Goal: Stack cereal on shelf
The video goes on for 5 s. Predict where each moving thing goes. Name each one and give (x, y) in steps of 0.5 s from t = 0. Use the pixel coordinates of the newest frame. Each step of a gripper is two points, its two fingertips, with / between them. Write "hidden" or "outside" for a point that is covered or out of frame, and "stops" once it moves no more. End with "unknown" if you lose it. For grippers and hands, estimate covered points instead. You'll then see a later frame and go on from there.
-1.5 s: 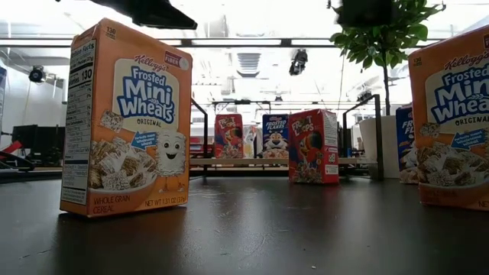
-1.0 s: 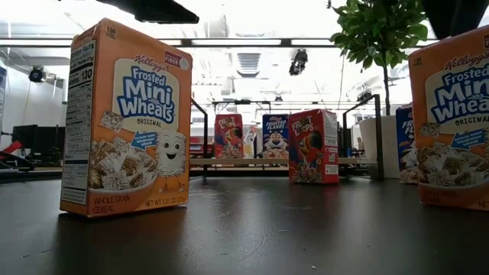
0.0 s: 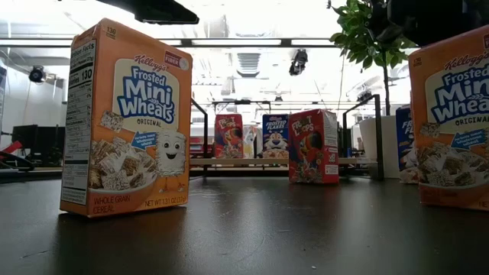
orange Frosted Mini Wheats box: hidden hidden hidden (334, 27) (283, 66) (294, 113) (285, 131) (285, 131) (289, 131) (303, 131) (303, 131)
right gripper: (462, 103)/(485, 99) outside outside outside (287, 44)/(290, 40) (293, 97)/(295, 94) (288, 108)/(291, 106) (272, 102)/(275, 101) (273, 105)/(276, 104) (289, 105)/(291, 104) (291, 108)/(293, 105)

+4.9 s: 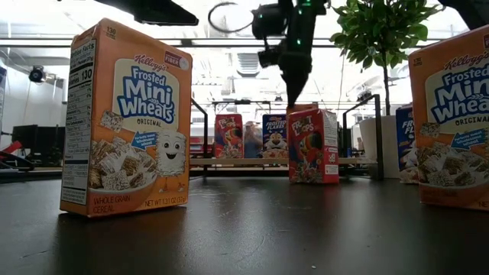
orange Frosted Mini Wheats box: (303, 131) hidden hidden hidden hidden (307, 131) (307, 131) (307, 131) (310, 131) (312, 131) (314, 131)
right gripper: (290, 108)/(293, 106) (292, 104)/(294, 102) (294, 100)/(296, 99) (299, 102)/(301, 100) (301, 111)/(304, 109) (303, 108)/(306, 106) (301, 99)/(304, 98) (276, 105)/(278, 103) (291, 108)/(293, 106) (297, 111)/(300, 110) (302, 115)/(306, 113)

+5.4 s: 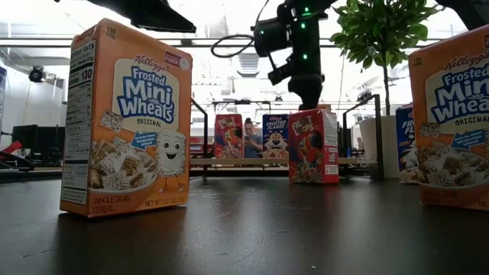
left gripper: (196, 28)/(193, 31) (196, 30)/(193, 33) (195, 31)/(192, 34) (193, 36)/(190, 39) stops
right gripper: (308, 120)/(311, 118) (310, 122)/(313, 121) (313, 128)/(316, 126) (311, 134)/(314, 132) (311, 139)/(314, 138) (312, 138)/(315, 136) (307, 121)/(311, 119) (309, 121)/(312, 119) (311, 121)/(314, 119) (311, 124)/(314, 123) (312, 134)/(315, 133)

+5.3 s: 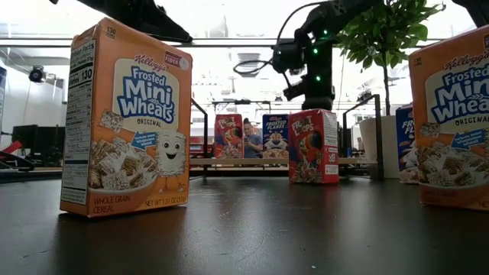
left gripper: (192, 39)/(189, 42) (192, 39)/(189, 42) (192, 39)/(189, 42) (192, 39)/(188, 43) (191, 40)/(188, 43) (191, 40)/(188, 44) (189, 41)/(181, 45) (186, 42)/(170, 47) (145, 77)/(115, 79) (141, 98)/(111, 98) (138, 109)/(115, 107)
right gripper: (316, 141)/(319, 139) (315, 142)/(318, 141) (315, 146)/(318, 145) (317, 146)/(320, 145) (322, 143)/(325, 142) (322, 143)/(325, 141) (313, 116)/(316, 114) (299, 72)/(302, 70) (315, 36)/(318, 40) (329, 32)/(332, 36) (329, 32)/(331, 35)

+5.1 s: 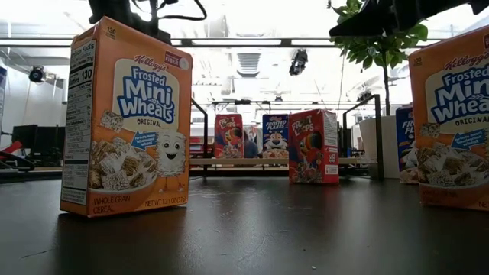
red Froot Loops box: hidden hidden hidden hidden (211, 44) (222, 68) (230, 93) (231, 118) (228, 121) (230, 127) (233, 131)
left gripper: (138, 111)/(116, 109) (130, 113)/(124, 112) (155, 81)/(150, 79) (181, 49)/(177, 47) (206, 18)/(203, 15) (218, 45)/(216, 43) (227, 72)/(226, 70) (230, 99)/(232, 95) (229, 101)/(231, 98) (232, 108)/(234, 105) (231, 108)/(234, 104)
right gripper: (329, 32)/(331, 35) (329, 39)/(332, 43) (332, 47)/(335, 50) (334, 54)/(337, 58) (336, 62)/(339, 66) (335, 27)/(339, 32) (333, 7)/(337, 12) (330, 8)/(333, 13) (329, 5)/(333, 9) (327, 7)/(329, 12) (323, 18)/(325, 23)

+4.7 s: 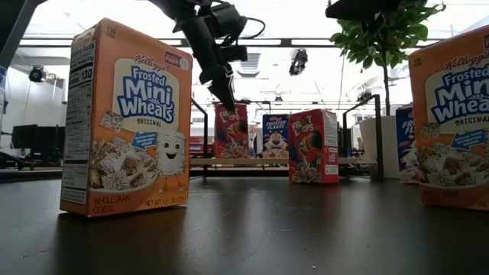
blue Frosted Flakes box: (419, 144) (419, 144) (419, 144) (419, 144) (419, 144) (419, 144) (419, 144) (419, 144) (419, 144) (419, 144) (397, 96)
left gripper: (233, 112)/(235, 108) (229, 105)/(233, 101) (244, 97)/(241, 95) (235, 107)/(236, 105) (229, 108)/(231, 106) (234, 81)/(236, 79) (221, 49)/(220, 45) (180, 11)/(170, 2) (172, 5)/(170, 2) stops
right gripper: (325, 11)/(328, 17) (321, 23)/(323, 28) (319, 40)/(321, 46) (316, 47)/(319, 52) (316, 49)/(319, 53) (319, 48)/(322, 53) (353, 56)/(360, 58) (432, 76)/(451, 73) (422, 103)/(439, 99) (420, 115)/(426, 112) (397, 67)/(402, 64)

